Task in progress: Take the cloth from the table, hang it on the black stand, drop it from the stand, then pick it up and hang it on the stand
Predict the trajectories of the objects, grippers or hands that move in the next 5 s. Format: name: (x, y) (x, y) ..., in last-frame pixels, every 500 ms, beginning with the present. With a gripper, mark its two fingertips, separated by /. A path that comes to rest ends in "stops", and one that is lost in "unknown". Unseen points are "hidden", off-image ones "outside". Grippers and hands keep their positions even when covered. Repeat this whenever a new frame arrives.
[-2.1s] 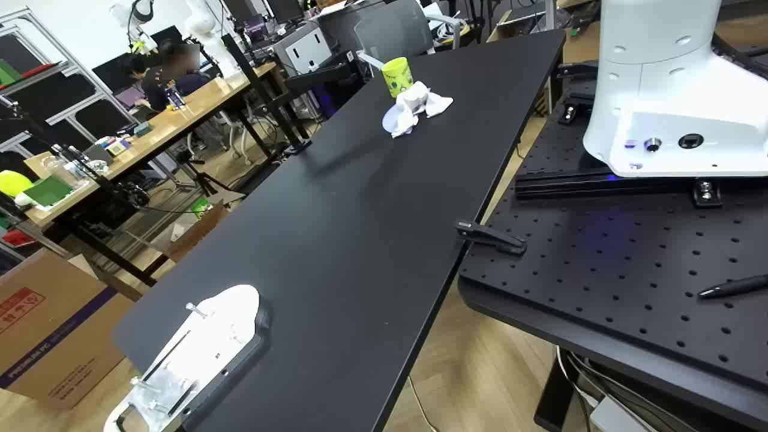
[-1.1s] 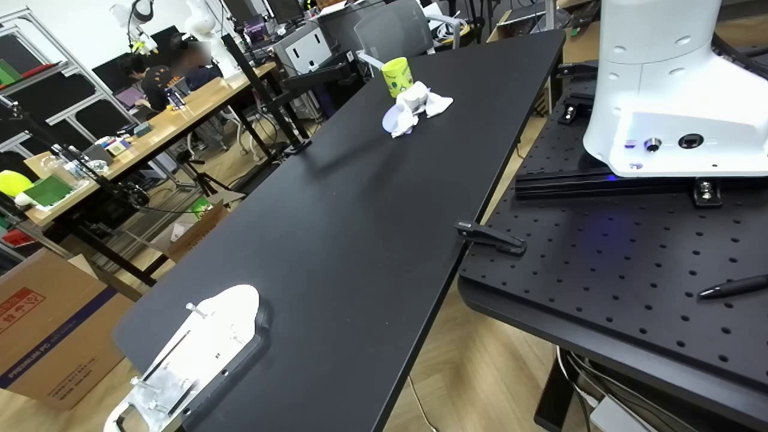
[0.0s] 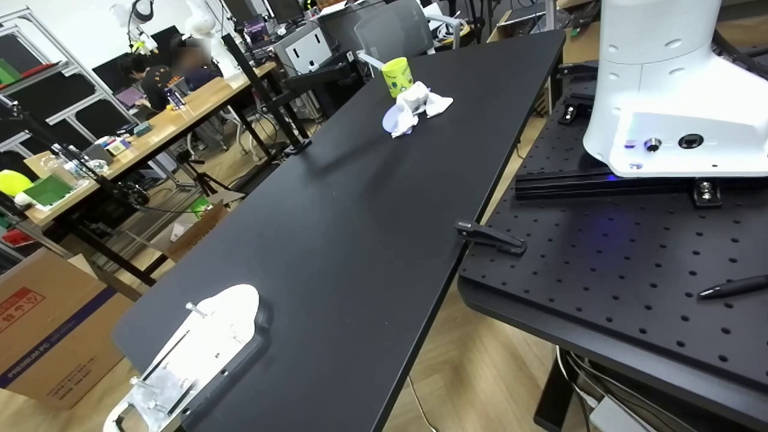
black robot gripper: outside outside outside (390, 10)/(425, 0) (392, 34)/(427, 23) (397, 56)/(433, 44) (408, 67)/(443, 54) (416, 80)/(444, 69) (417, 89)/(434, 81) (417, 88)/(421, 86) (408, 78)/(412, 77)

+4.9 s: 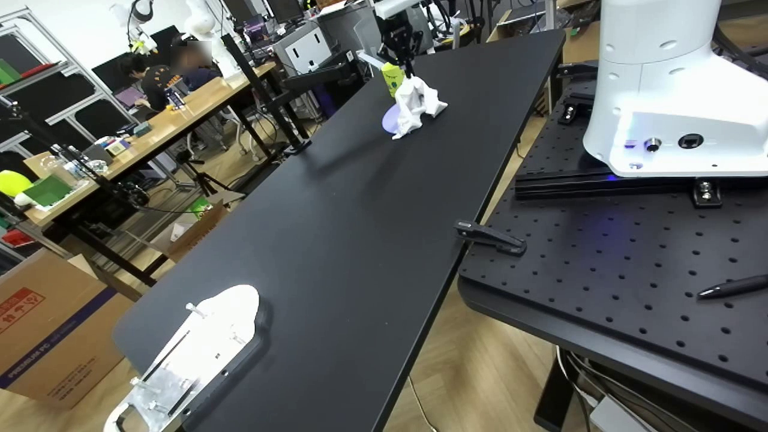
white cloth: (415, 104) (372, 70) (329, 36) (305, 34) (312, 39) (333, 49) (340, 62) (342, 68) (345, 73) (351, 84) (359, 111)
black robot gripper: (408, 78)/(412, 77) outside outside outside outside outside (327, 28)/(331, 26) (332, 41)/(337, 38) (334, 50)/(342, 44) (329, 50)/(346, 36) outside

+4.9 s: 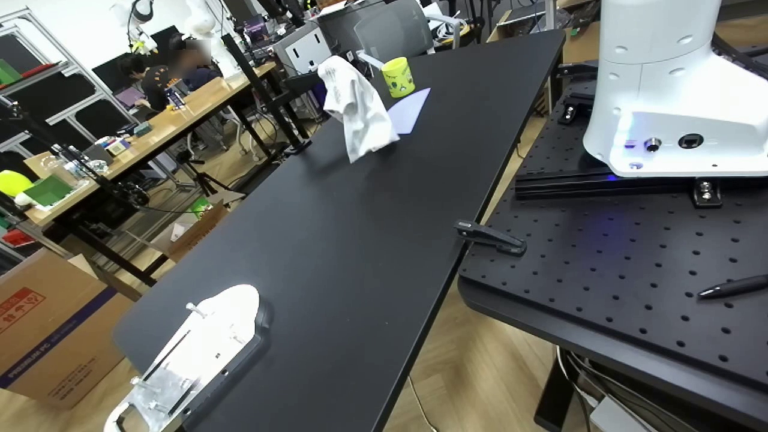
black robot gripper: outside outside (295, 56)/(305, 28) (305, 65)/(316, 38) (318, 73)/(331, 48) (339, 62)/(354, 37) (350, 67)/(363, 48) (358, 74)/(365, 63) (351, 73)/(357, 65) (344, 76)/(352, 62) (340, 76)/(350, 59)

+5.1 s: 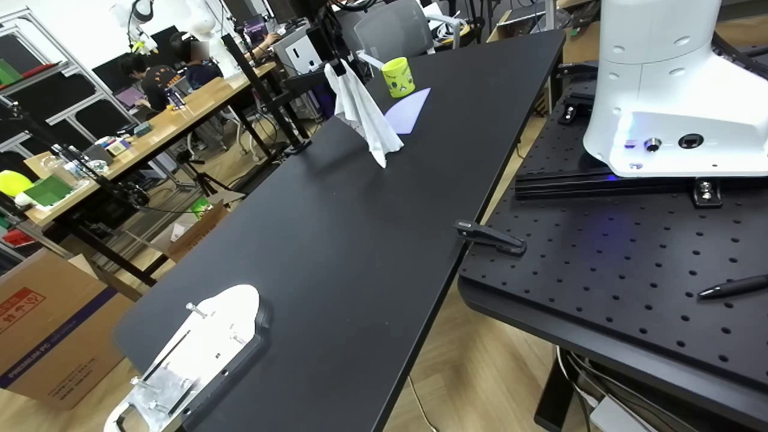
black robot gripper: (340, 76)/(350, 59) (343, 74)/(350, 63) (343, 73)/(349, 66) (343, 70)/(348, 64) (342, 63)/(347, 57) (340, 59)/(346, 48) (340, 59)/(348, 39) (341, 66)/(349, 52) (341, 66)/(346, 61) (333, 67)/(337, 63) (326, 70)/(331, 65)

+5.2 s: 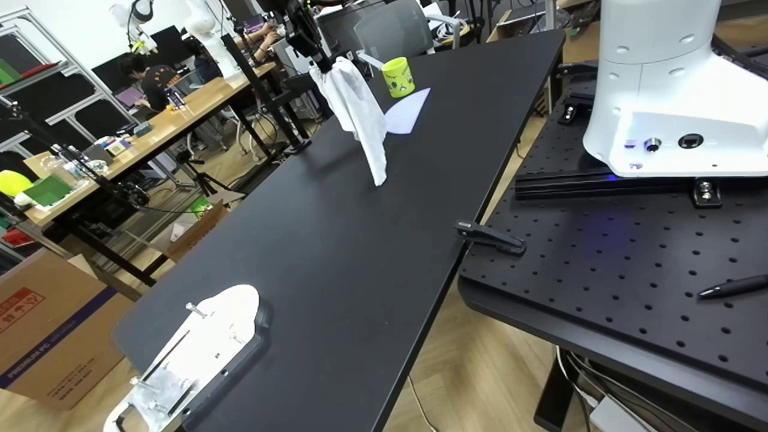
white cloth: (354, 109) (359, 147) (366, 161) (374, 166) (382, 172) stops
black robot gripper: (325, 72)/(330, 67) (334, 106)/(339, 102) (344, 126)/(349, 121) (325, 136)/(334, 128) (306, 145)/(319, 136) (296, 146)/(306, 138) (291, 152)/(302, 142) (284, 167)/(300, 156) (294, 187)/(312, 180) (304, 207)/(324, 204) (326, 206)/(346, 206)

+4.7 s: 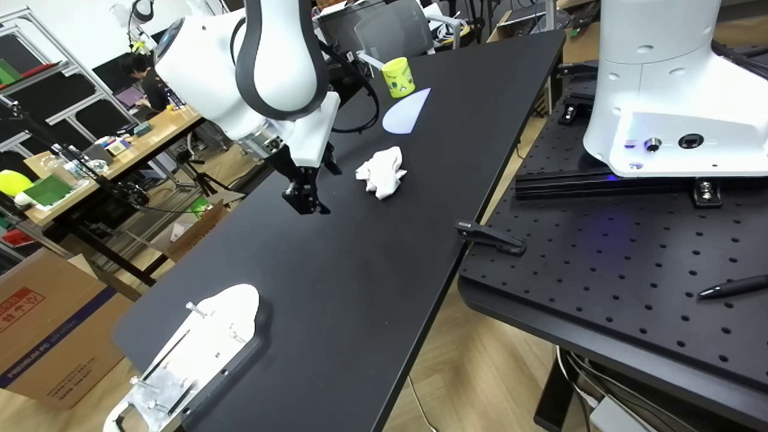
white cloth: (382, 172) (382, 172) (382, 172) (382, 172) (382, 172) (382, 172) (382, 172) (376, 173) (369, 175) (359, 169) (339, 127)
black robot gripper: (307, 214)/(328, 212) (335, 202)/(355, 203) (350, 178)/(367, 182) (357, 147)/(372, 153) (354, 147)/(366, 155) (353, 168)/(364, 177) (358, 185)/(370, 194) (356, 184)/(365, 190) (352, 180)/(359, 184) (344, 168)/(349, 170) (322, 124)/(327, 126)

